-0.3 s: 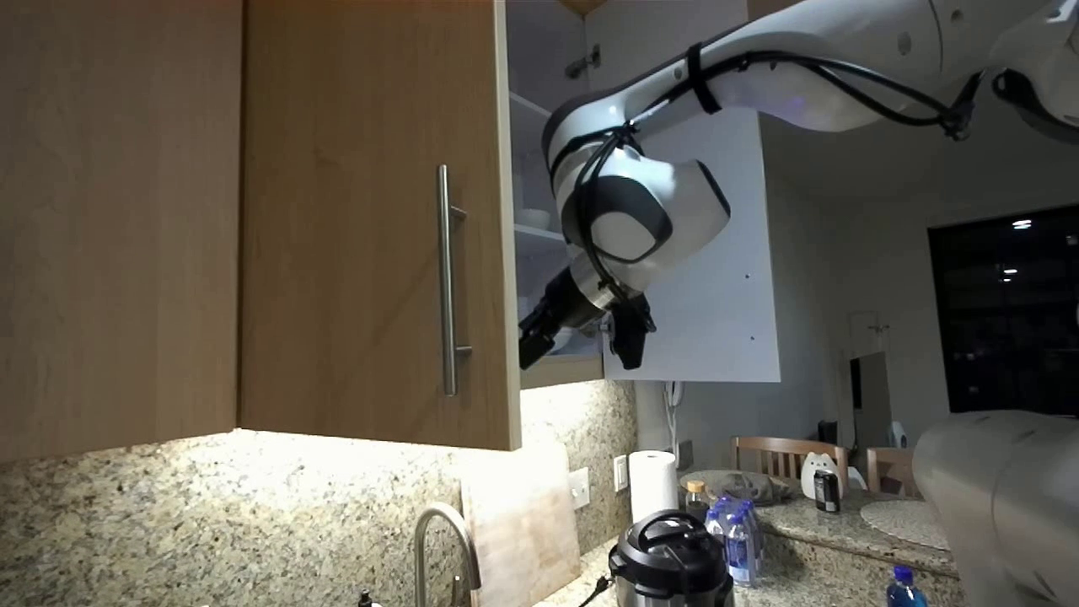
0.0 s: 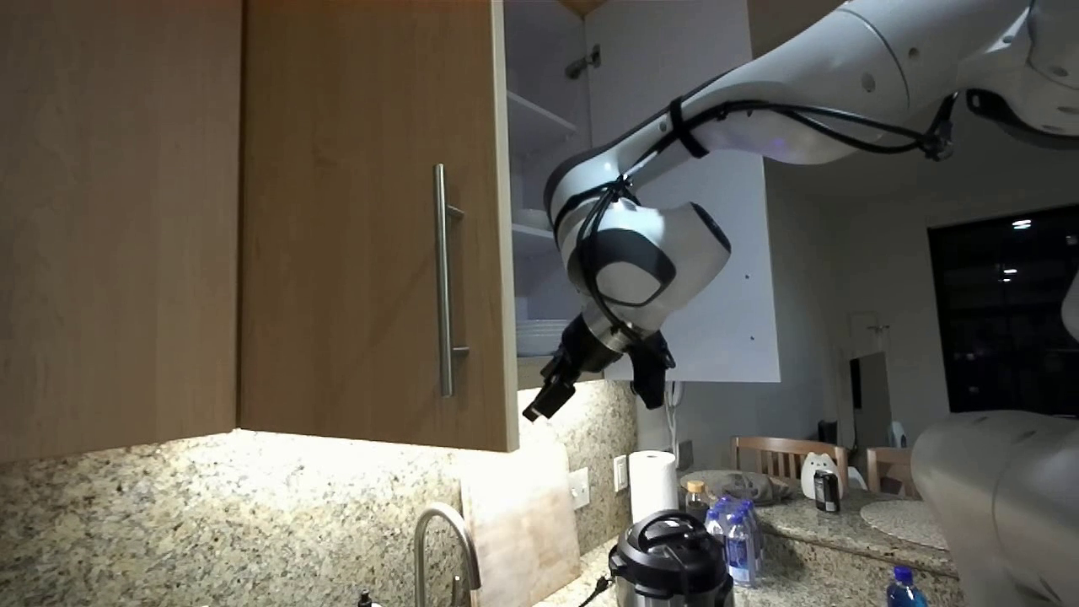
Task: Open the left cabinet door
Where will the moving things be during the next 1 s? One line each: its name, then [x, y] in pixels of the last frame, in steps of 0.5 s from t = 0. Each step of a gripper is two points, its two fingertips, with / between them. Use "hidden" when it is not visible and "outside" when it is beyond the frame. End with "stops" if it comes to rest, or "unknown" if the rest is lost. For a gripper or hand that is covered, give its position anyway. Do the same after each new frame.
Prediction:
gripper: [545, 378]/[529, 415] [585, 475]/[580, 524] [644, 564]/outside

